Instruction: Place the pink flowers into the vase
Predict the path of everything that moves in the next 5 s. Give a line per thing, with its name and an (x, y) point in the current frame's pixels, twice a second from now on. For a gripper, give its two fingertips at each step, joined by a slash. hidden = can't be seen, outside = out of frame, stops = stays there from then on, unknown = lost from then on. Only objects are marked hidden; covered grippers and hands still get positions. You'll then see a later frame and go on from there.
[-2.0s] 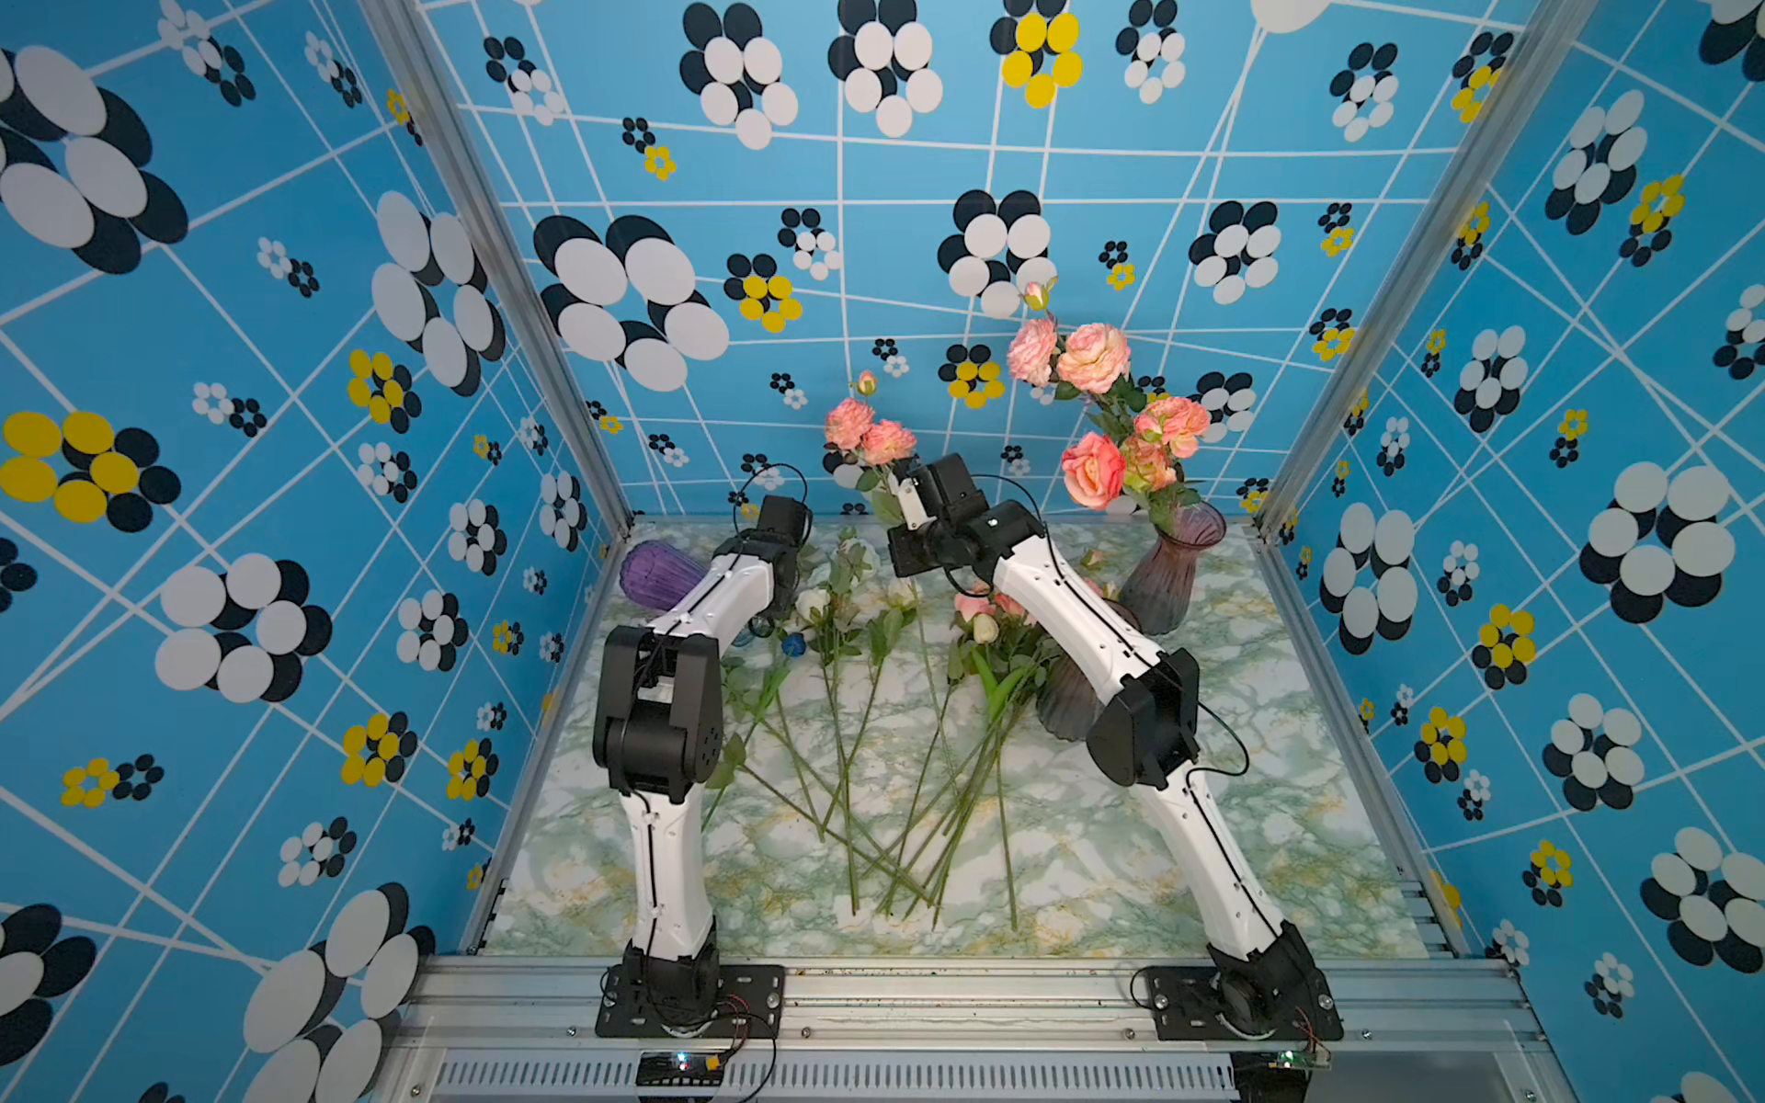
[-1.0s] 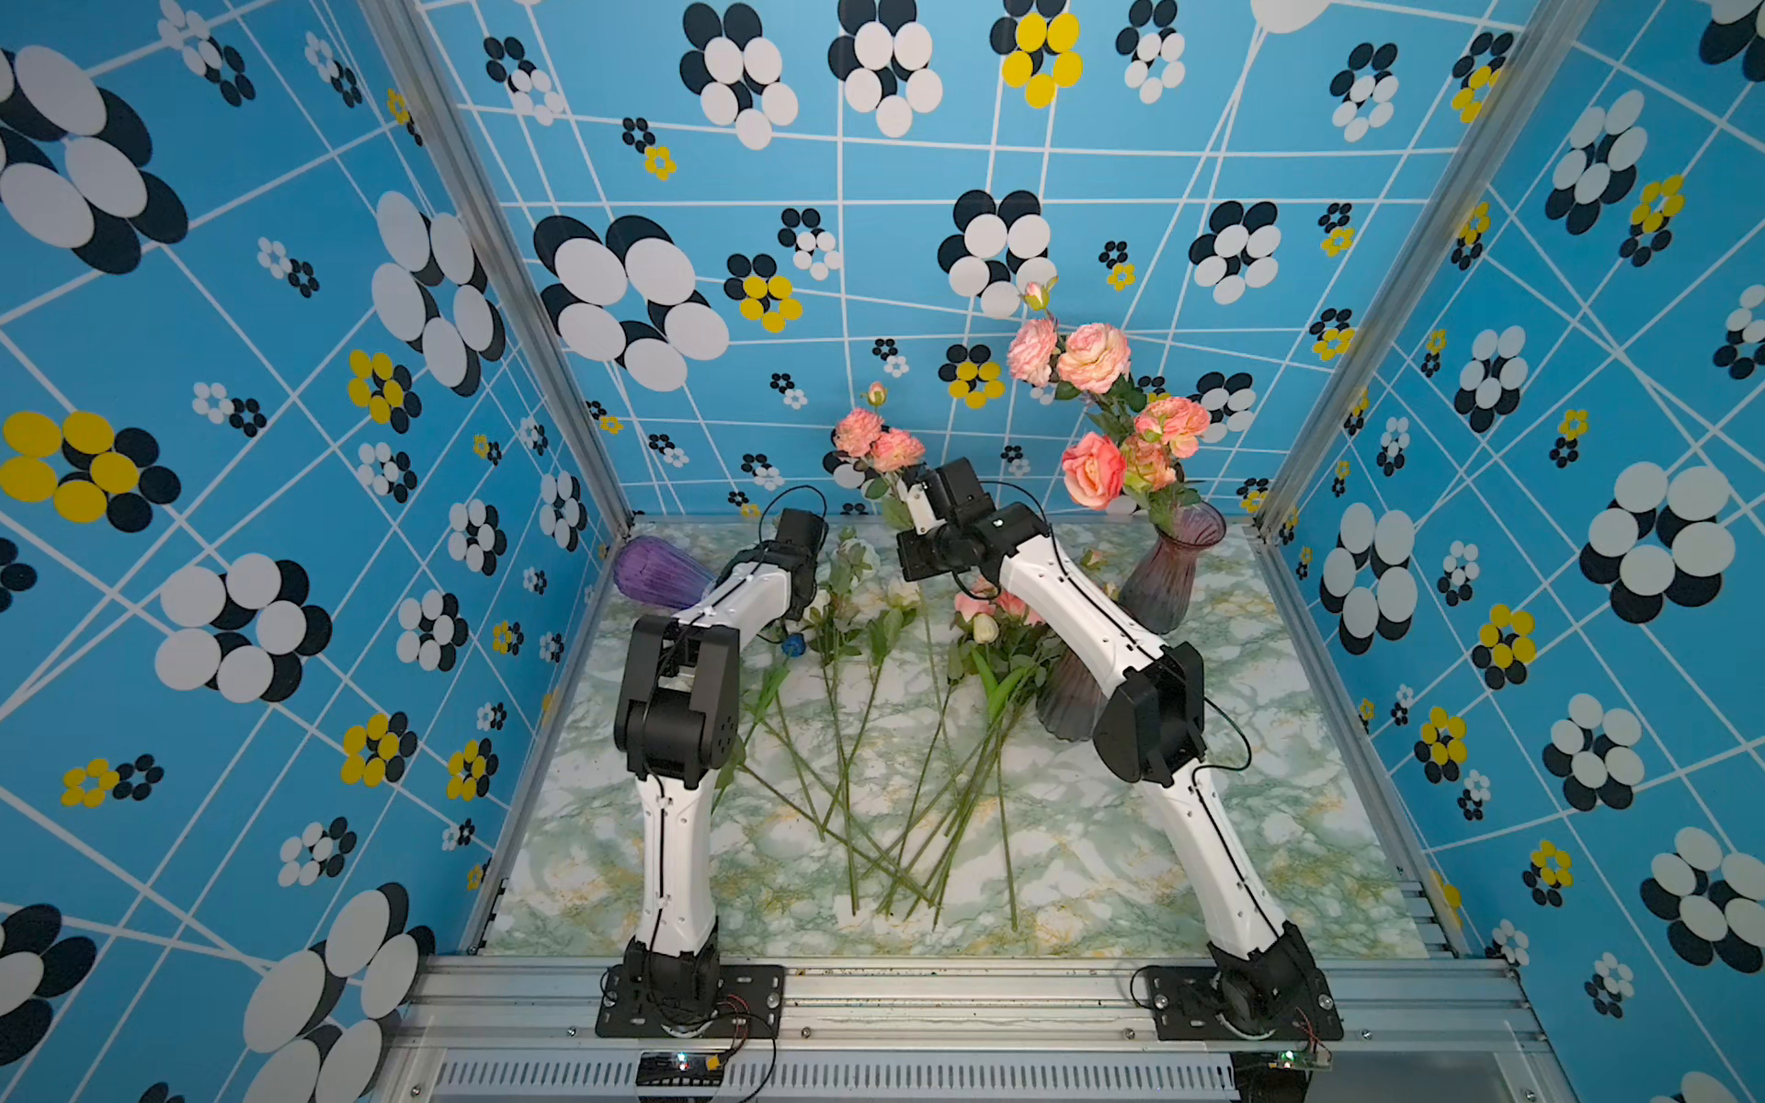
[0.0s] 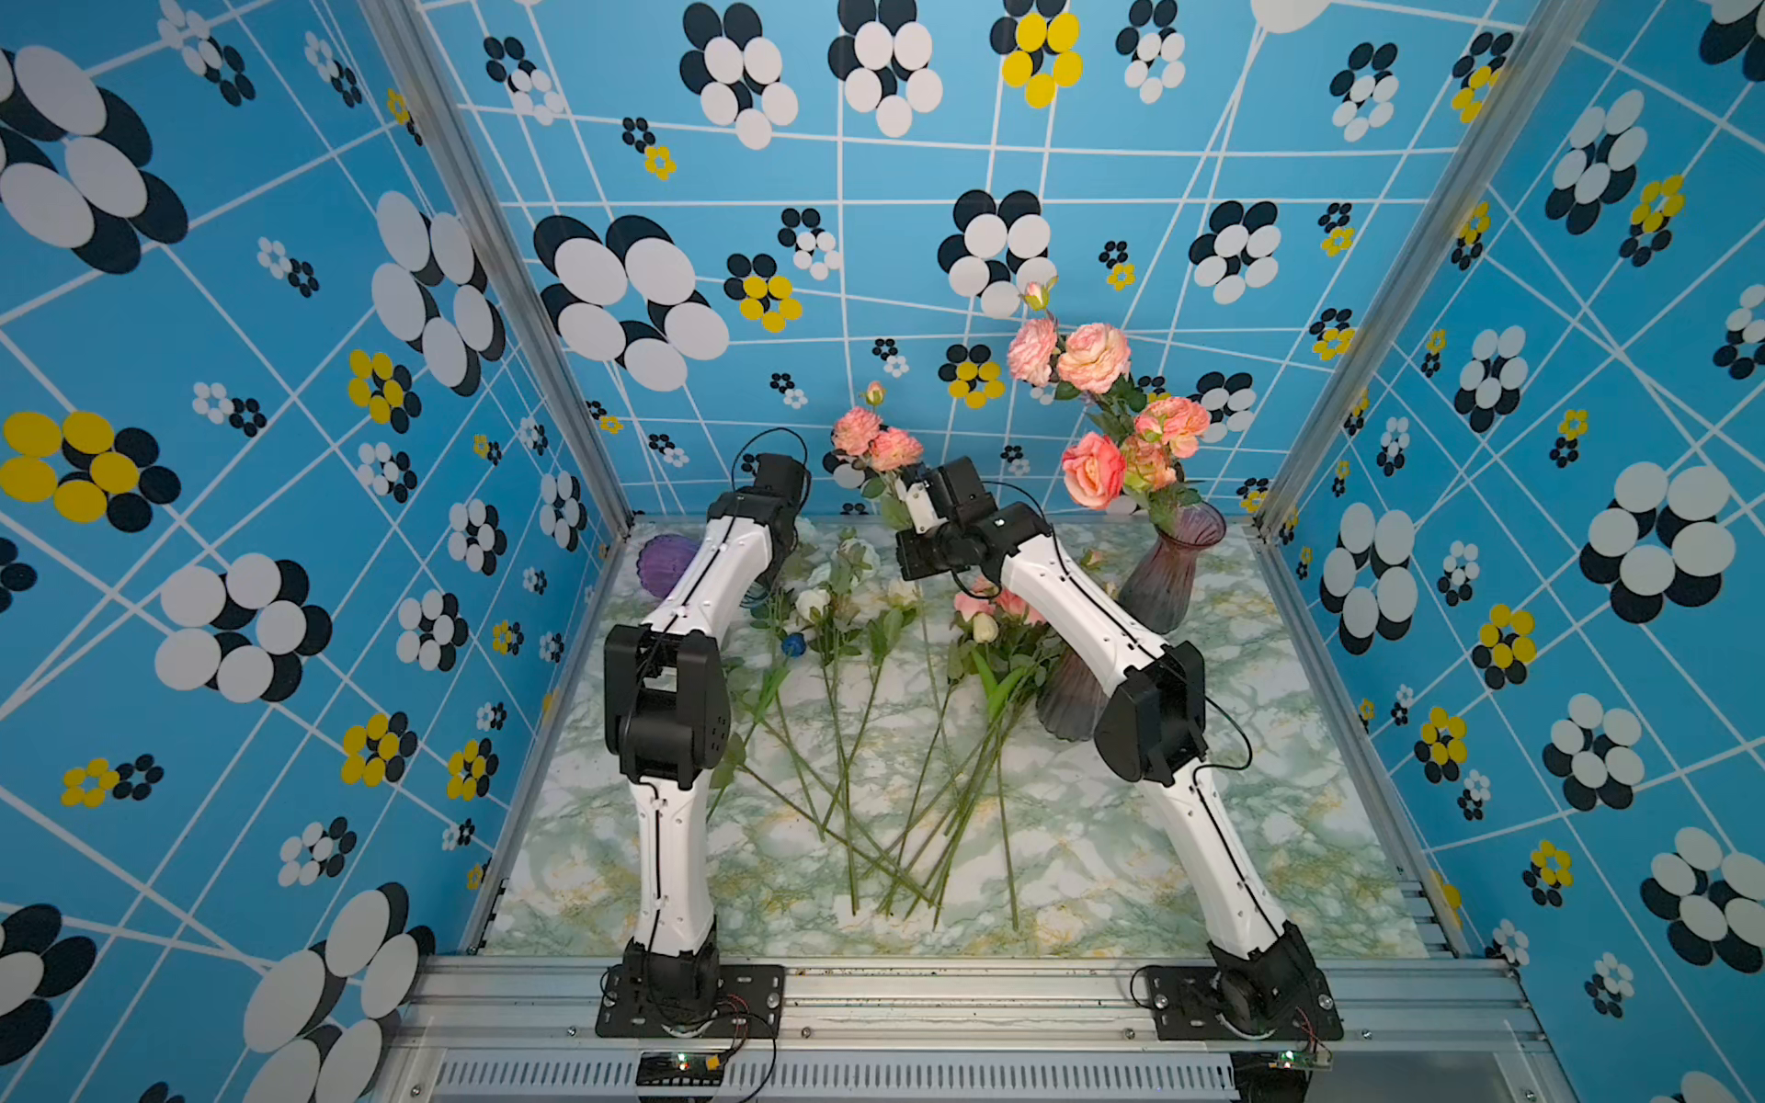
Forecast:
purple and blue glass vase: (684, 568) (701, 568) (719, 568) (712, 571) (706, 571) (706, 575) (714, 600) (725, 629) stops
peach-pink two-bloom flower stem: (899, 546) (899, 543) (899, 541) (899, 540) (891, 540) (886, 543) (877, 553) (867, 564) stops
robot's left gripper: (724, 559)/(730, 563) (696, 551)/(703, 552) (697, 550)/(703, 548) (682, 557)/(688, 554) (671, 563)/(676, 559) (670, 564)/(675, 560) (686, 593)/(692, 589) (690, 617)/(696, 612) (692, 623)/(697, 619) (678, 616)/(686, 609) (663, 609)/(687, 593)
robot's right gripper: (899, 555)/(903, 555) (897, 553)/(900, 552) (894, 550)/(898, 550) (893, 549)/(896, 549) (883, 552)/(887, 552) (877, 556)/(880, 555) (865, 563)/(868, 562) (860, 574)/(864, 573) stops

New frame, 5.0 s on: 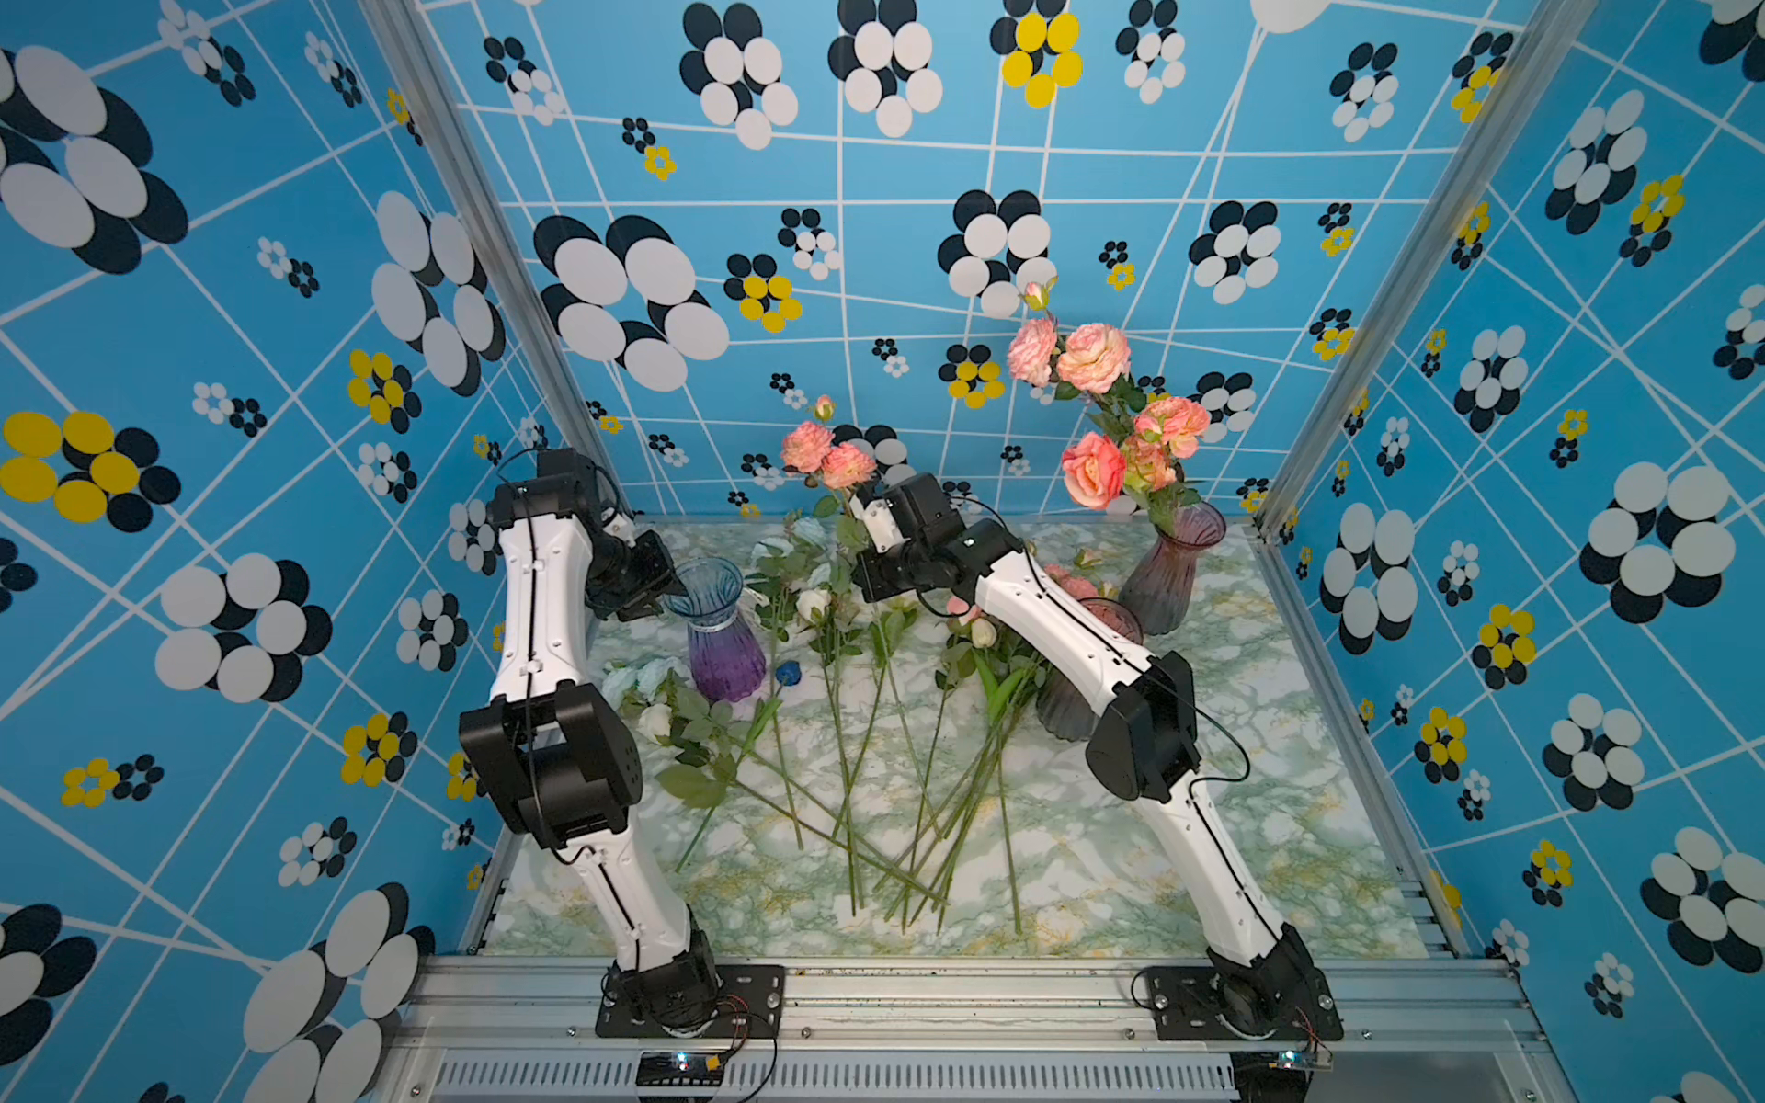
peach-pink two-bloom flower stem: (860, 571) (864, 506) (850, 371) (820, 307) (784, 362) (749, 416) (739, 448) (738, 462) (719, 450) (742, 457) (766, 464)
robot's left gripper: (663, 608)/(687, 591) (625, 566)/(681, 534) (612, 541)/(680, 512) (624, 523)/(699, 502) (618, 530)/(697, 510) (606, 549)/(686, 525) (616, 555)/(695, 531) (630, 566)/(706, 543) (647, 604)/(719, 576) stops
robot's right gripper: (853, 576)/(857, 575) (855, 518)/(859, 517) (849, 390)/(854, 388) (801, 329)/(807, 326) (757, 371)/(763, 369) (728, 449)/(732, 447) (717, 472)/(728, 466) (709, 494)/(732, 483) (709, 536)/(745, 517) (709, 528)/(746, 507) (780, 565)/(816, 543)

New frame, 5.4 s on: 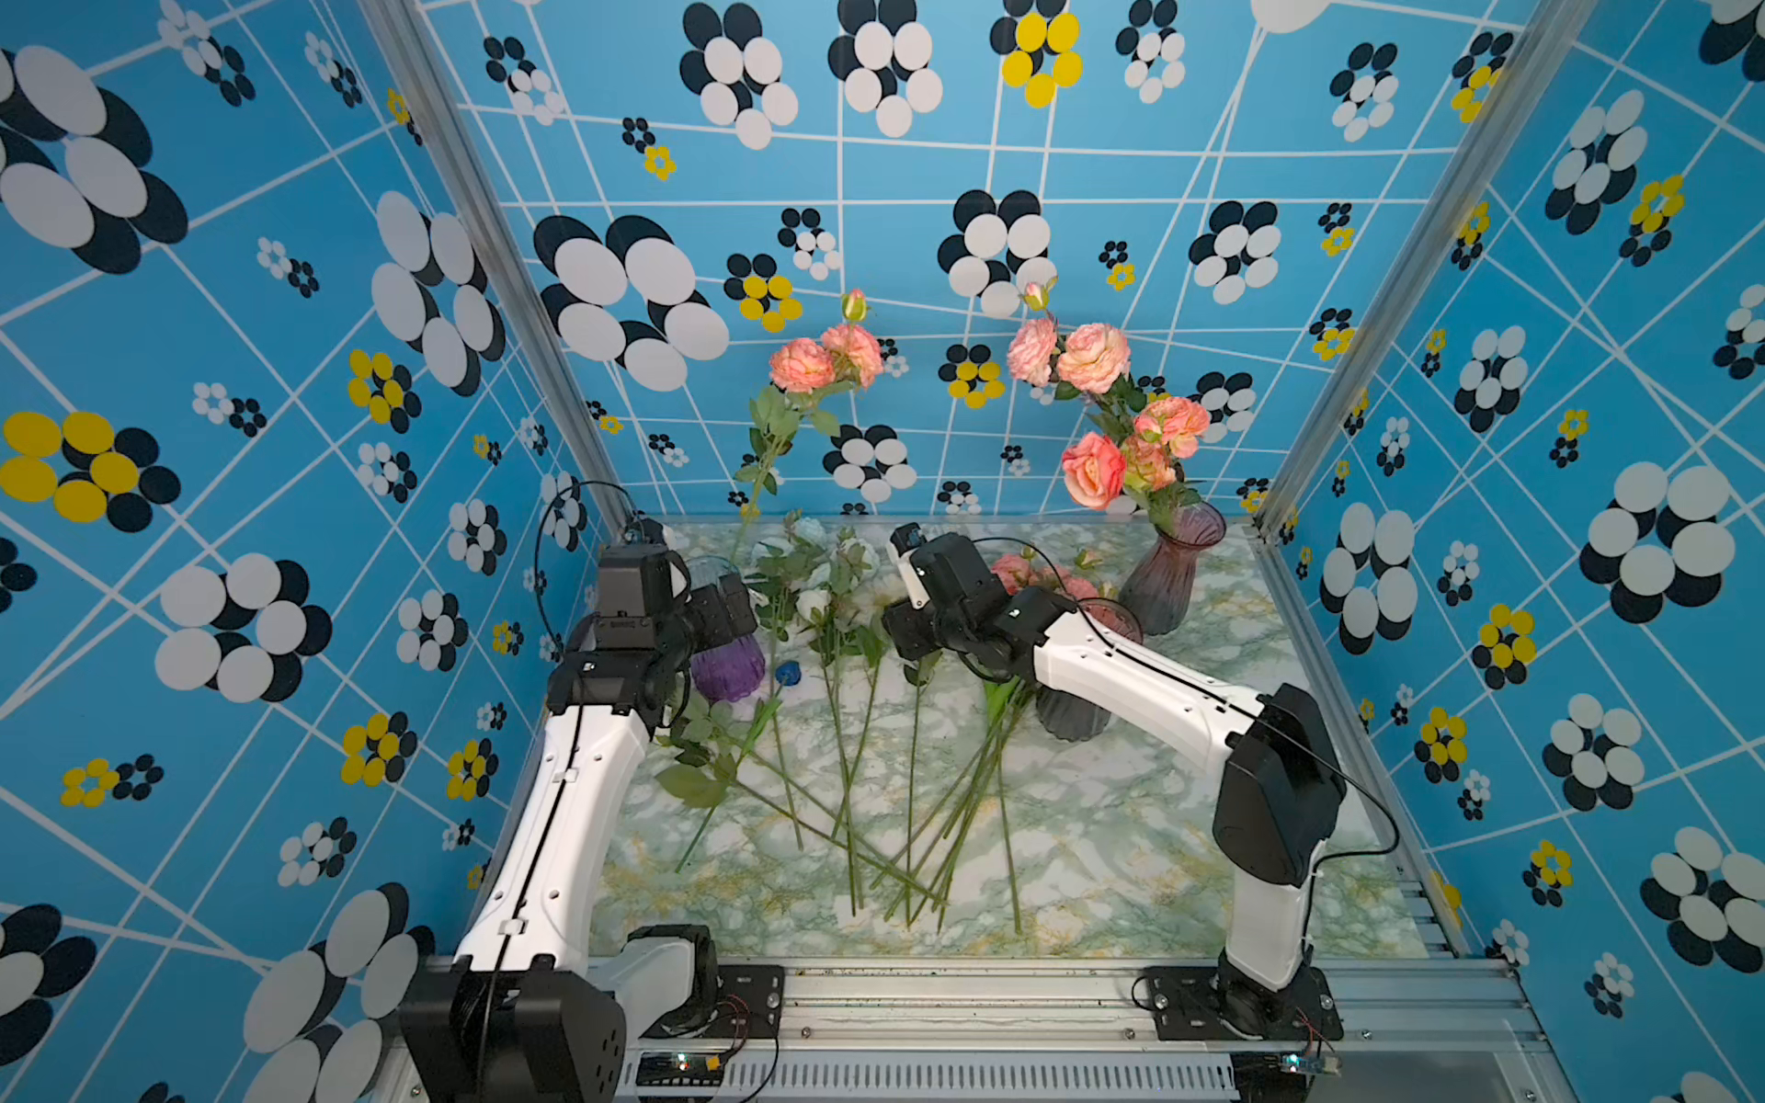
single pink rose: (916, 733) (917, 733) (918, 733) (923, 733) (928, 733) (932, 733) (927, 731) (905, 607) (902, 518) (907, 447) (836, 325)
robot's left gripper: (674, 614)/(746, 591) (703, 642)/(773, 624) (703, 643)/(773, 625) (704, 644)/(774, 625) (703, 640)/(774, 621) (704, 639)/(774, 620) (704, 637)/(774, 618) (700, 625)/(770, 607) (661, 599)/(725, 565) (658, 589)/(719, 553) (654, 583)/(706, 539)
robot's right gripper: (883, 621)/(915, 607) (904, 684)/(924, 678) (915, 683)/(933, 678) (914, 681)/(938, 674) (911, 655)/(942, 647) (935, 678)/(966, 672) (938, 675)/(948, 674) (897, 547)/(900, 547) (894, 464)/(896, 464) (902, 402)/(905, 401) (833, 306)/(837, 305)

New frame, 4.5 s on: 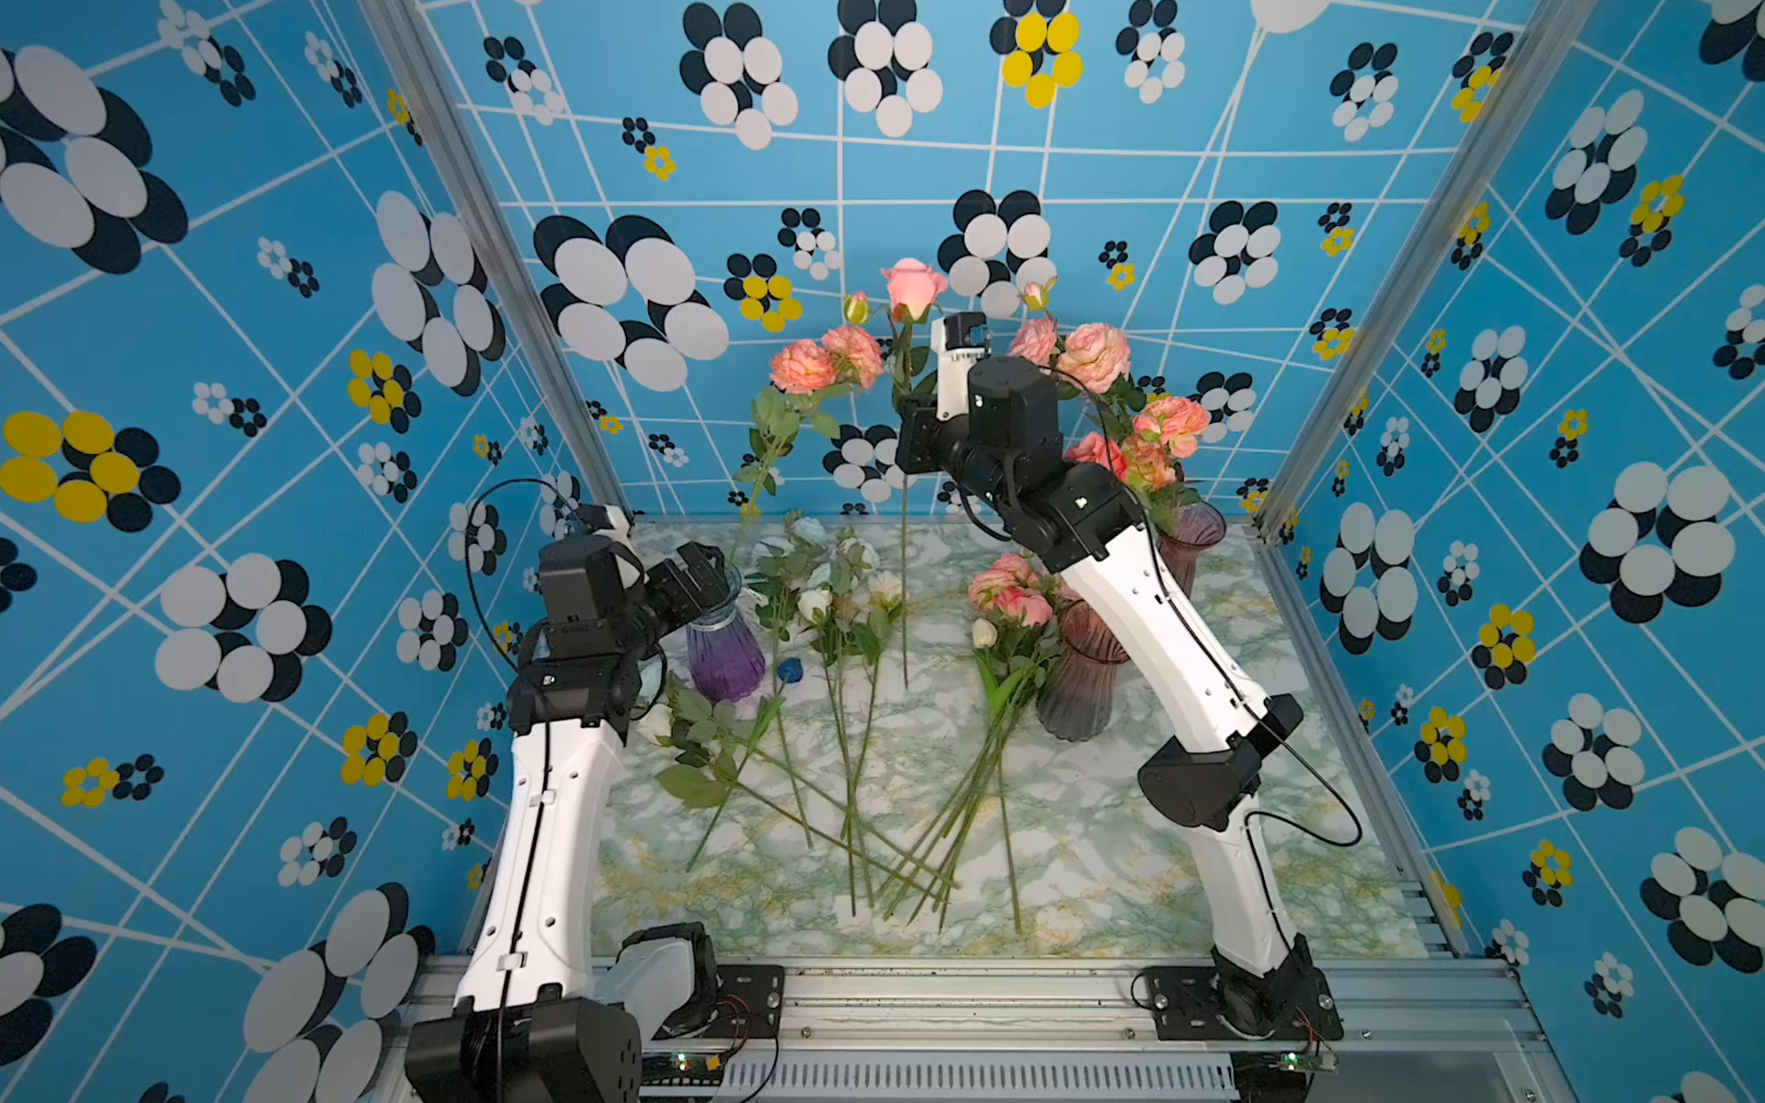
single pink rose: (907, 447) (836, 325) (769, 392) (748, 438) (728, 497) (735, 535) (746, 537) stops
robot's left gripper: (658, 589)/(719, 553) (654, 583)/(706, 539) (654, 583)/(705, 539) (659, 595)/(709, 552) (661, 602)/(713, 559) (660, 601)/(712, 560) (658, 601)/(711, 560) (660, 602)/(713, 561) (695, 601)/(753, 569) (792, 627)/(855, 617) (814, 642)/(876, 635)
robot's right gripper: (902, 402)/(905, 401) (833, 306)/(837, 305) (769, 353)/(772, 352) (756, 376)/(758, 375) (713, 479)/(716, 477) (708, 513)/(726, 504) (717, 512)/(751, 494) (745, 563)/(787, 536) (794, 592)/(844, 562) (955, 679)/(1005, 671) (980, 703)/(1018, 704)

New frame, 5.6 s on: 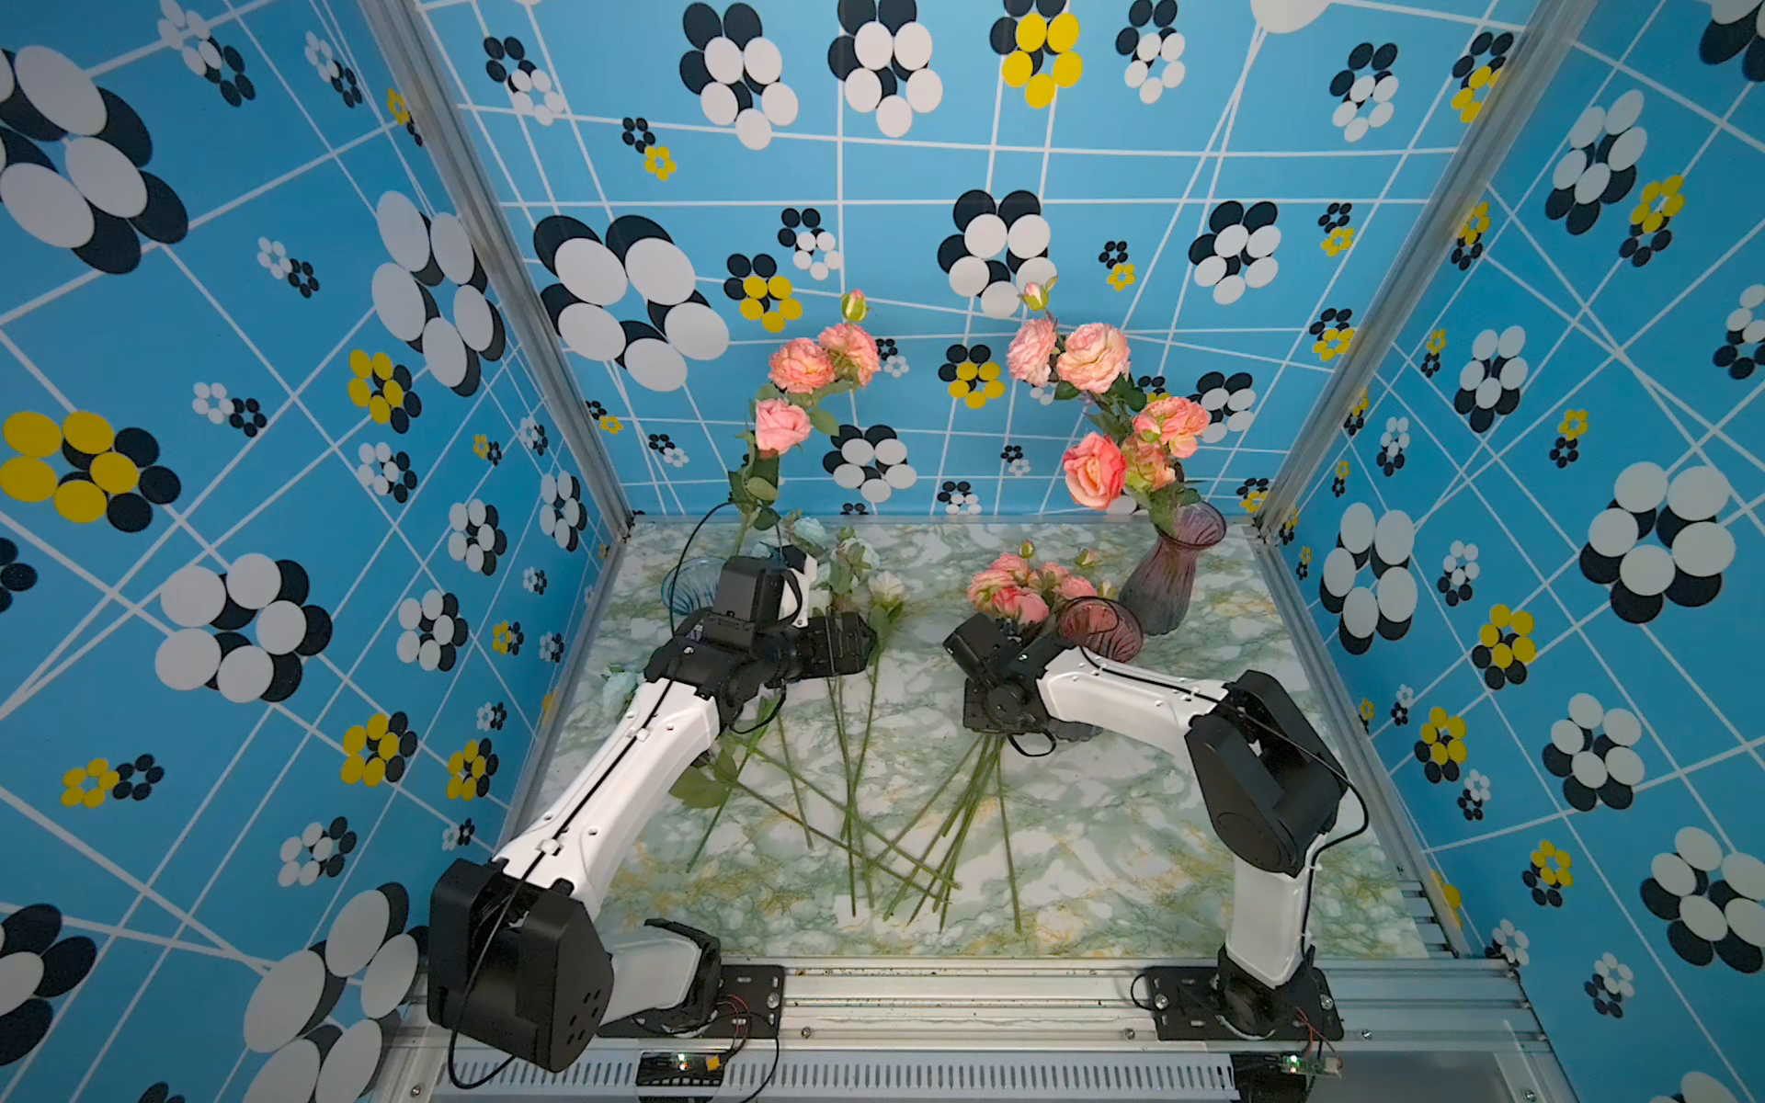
long pink flower spray with bud: (987, 706) (960, 670) (954, 667) (946, 667) (946, 667) (942, 659) (933, 583) (938, 472) (843, 373) (607, 257) (544, 273)
pink rosebud stem: (1001, 717) (965, 695) stops
small pink flower stem: (1001, 739) (968, 717) stops
white rosebud stem: (998, 767) (982, 736) stops
robot's left gripper: (813, 646)/(875, 639) (817, 651)/(878, 641) (830, 668)/(887, 654) (882, 728)/(934, 718) (919, 730)/(961, 729) (935, 732)/(939, 732) (927, 658)/(930, 658) (898, 634)/(902, 636) (848, 580)/(852, 583) (672, 468)/(677, 468) (671, 440)/(676, 440)
robot's right gripper: (987, 714)/(1000, 715) (965, 671)/(969, 671) (956, 659)/(965, 659) (968, 684)/(1003, 682) (977, 674)/(1021, 672) (979, 678)/(1024, 676) (977, 664)/(1024, 662) (978, 647)/(1030, 645) (968, 645)/(1023, 642) (943, 650)/(1010, 644) (931, 656)/(996, 647)

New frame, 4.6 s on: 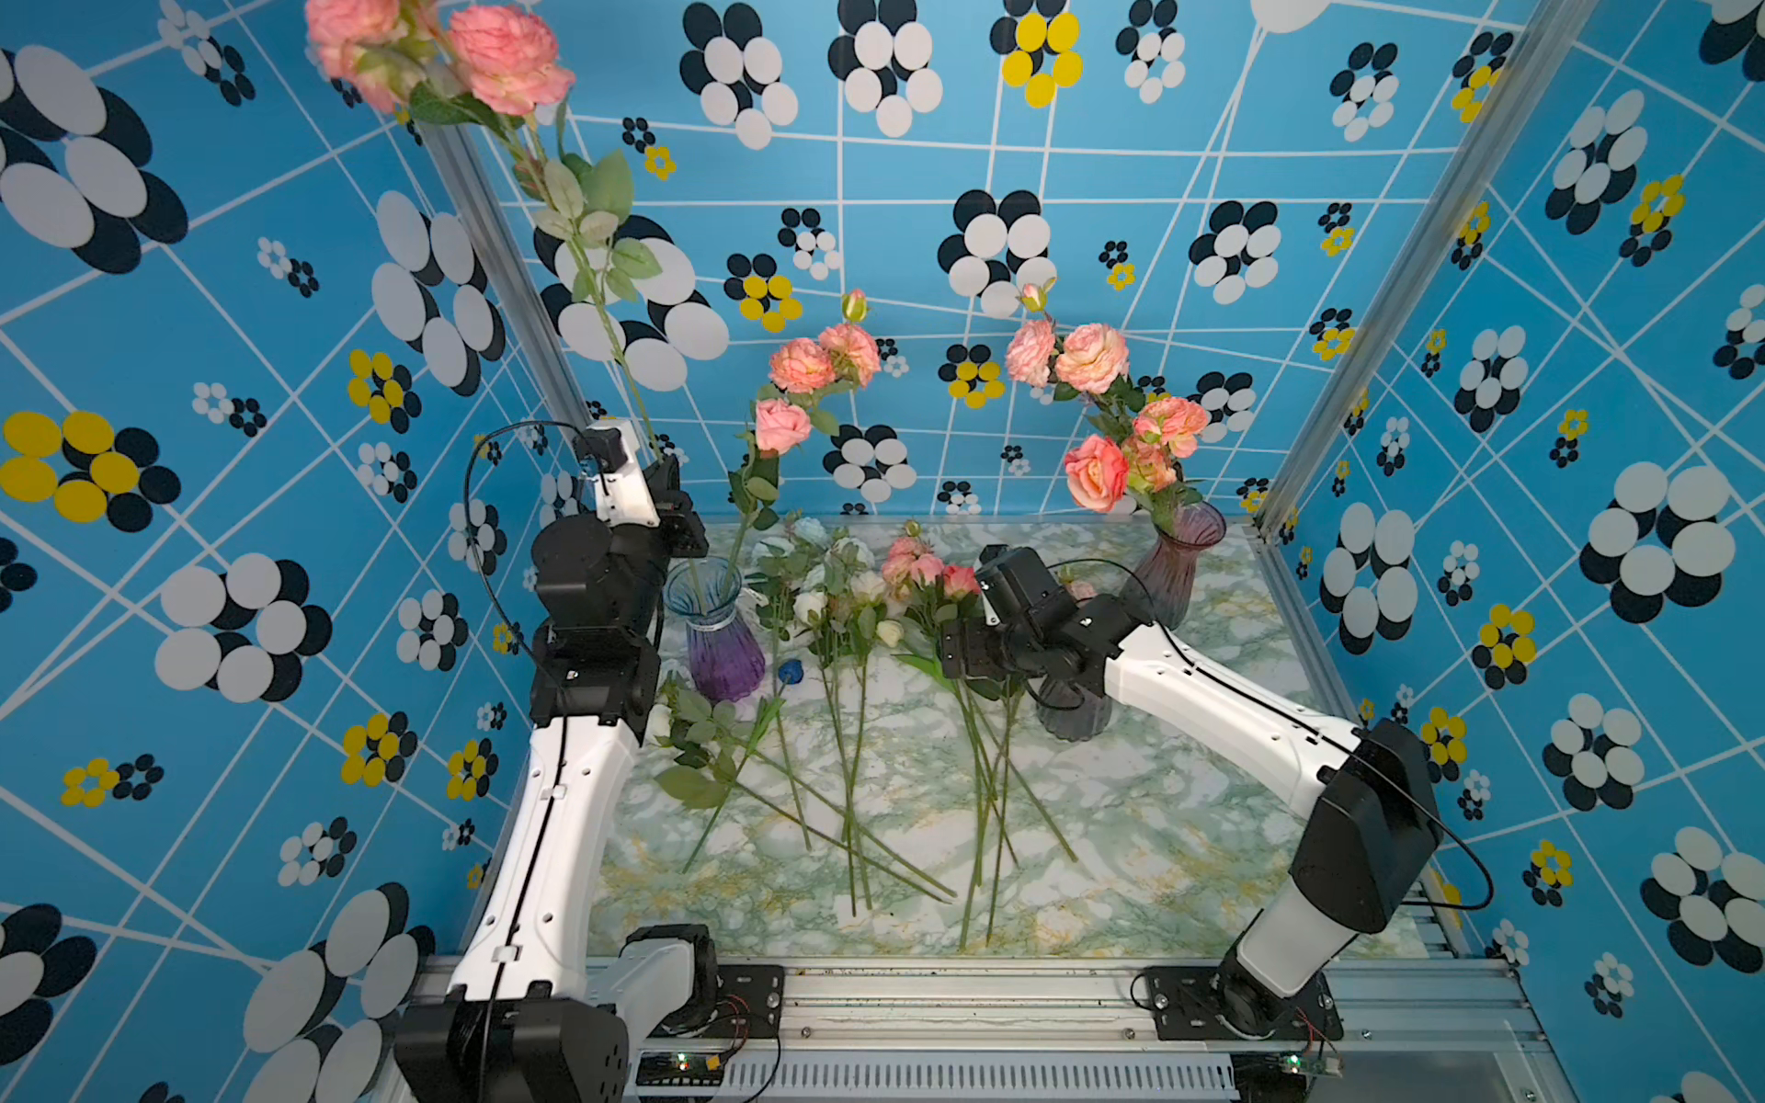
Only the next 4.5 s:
long pink flower spray with bud: (560, 234) (556, 289) (601, 359) (654, 430) (673, 449) stops
pink rosebud stem: (965, 692) (965, 692) (965, 692) (965, 692) (965, 692) (965, 692) (965, 692) (962, 689) (956, 672) (942, 613)
robot's left gripper: (670, 459)/(675, 459) (673, 443)/(678, 443) (688, 528)/(692, 527) (685, 530)/(696, 529) (675, 536)/(701, 533) (676, 545)/(704, 541) (664, 540)/(696, 535) (644, 543)/(697, 534) (684, 559)/(759, 551) (809, 600)/(867, 594)
robot's right gripper: (939, 649)/(1006, 643) (929, 655)/(994, 646) (916, 660)/(979, 651) (914, 659)/(977, 650) (917, 665)/(976, 656) (936, 691)/(967, 686) (949, 699)/(957, 698) (951, 699)/(955, 698) (947, 681)/(949, 680) (943, 612)/(945, 612)

